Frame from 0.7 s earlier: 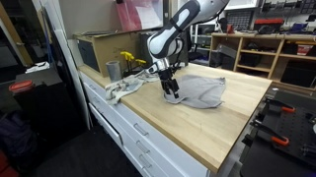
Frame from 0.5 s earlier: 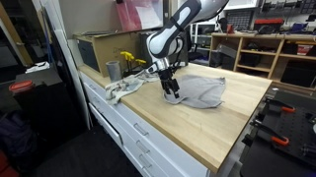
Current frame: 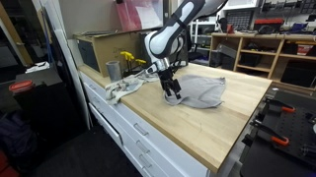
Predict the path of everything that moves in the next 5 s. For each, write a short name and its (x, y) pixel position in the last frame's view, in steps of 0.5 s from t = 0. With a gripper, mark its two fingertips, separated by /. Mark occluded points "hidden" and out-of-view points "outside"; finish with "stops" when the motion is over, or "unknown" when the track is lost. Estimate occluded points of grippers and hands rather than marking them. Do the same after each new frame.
gray cloth: (197, 91) (196, 92) (196, 92) (196, 92) (196, 92) (192, 95) (191, 97) stops
gripper: (170, 97)/(179, 99) (169, 103)/(179, 104) (164, 102)/(174, 103) (168, 102)/(178, 103) (165, 104)/(176, 105) (157, 104)/(167, 106) (147, 94)/(155, 98) (156, 85)/(163, 89) (172, 73)/(178, 77) (189, 75)/(191, 79) (204, 78)/(201, 83)

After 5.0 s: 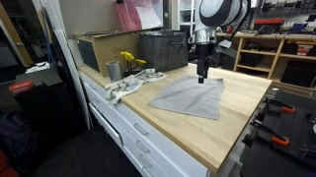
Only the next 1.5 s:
gripper: (204, 78)/(201, 83) (208, 58)/(200, 64) (211, 38)/(199, 46) (211, 33)/(199, 41)

